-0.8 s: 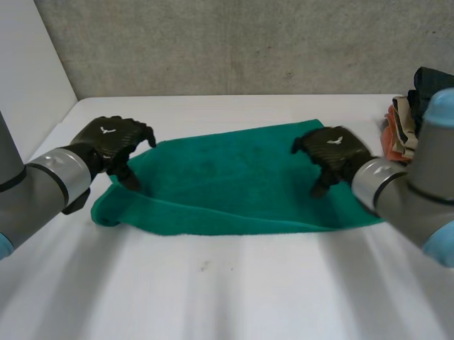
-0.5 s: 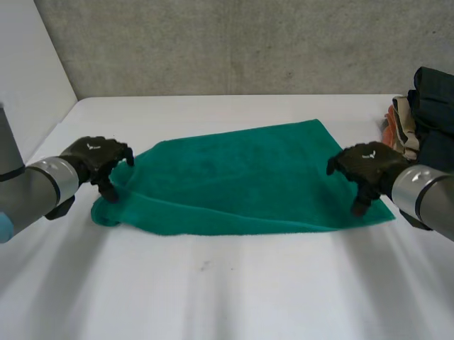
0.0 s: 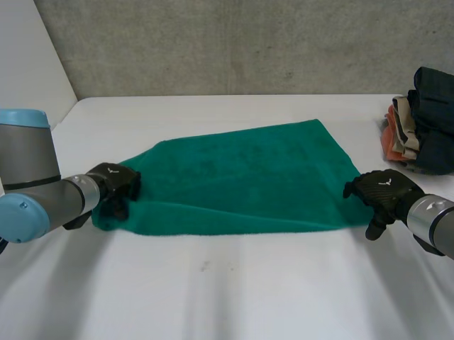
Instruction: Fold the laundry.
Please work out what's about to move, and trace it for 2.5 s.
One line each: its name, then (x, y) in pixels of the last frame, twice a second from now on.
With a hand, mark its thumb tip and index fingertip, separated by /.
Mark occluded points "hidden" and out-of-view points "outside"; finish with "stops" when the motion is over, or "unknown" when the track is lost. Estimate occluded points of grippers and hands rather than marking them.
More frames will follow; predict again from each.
green towel: (245, 183) (234, 169) (227, 161) (228, 157) (231, 150) (234, 144)
left robot hand: (122, 216)/(135, 198) (116, 152)/(128, 135) (104, 122)/(114, 106) (91, 140)/(99, 125) (104, 150)/(110, 136) (113, 158)/(119, 144)
right robot hand: (371, 237)/(345, 196) (344, 234)/(325, 187) (355, 199)/(339, 159) (402, 134)/(385, 118) (377, 146)/(363, 131) (356, 156)/(346, 141)

